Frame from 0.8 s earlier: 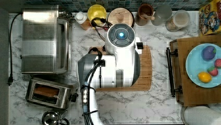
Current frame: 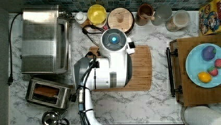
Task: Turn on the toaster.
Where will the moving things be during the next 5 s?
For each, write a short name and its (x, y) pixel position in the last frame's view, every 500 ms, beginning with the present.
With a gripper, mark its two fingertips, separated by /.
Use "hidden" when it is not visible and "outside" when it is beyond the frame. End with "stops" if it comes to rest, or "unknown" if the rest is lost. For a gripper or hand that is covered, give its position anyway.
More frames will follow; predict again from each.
gripper: (110, 60)/(107, 58) (97, 69)/(94, 68) (87, 83)/(84, 83) (82, 88)/(78, 87) (80, 92)/(77, 92) (69, 100)/(66, 100) (67, 102)/(64, 102) (75, 98)/(72, 98) (75, 98)/(72, 98) (75, 96)/(72, 96) (76, 96)/(73, 96)

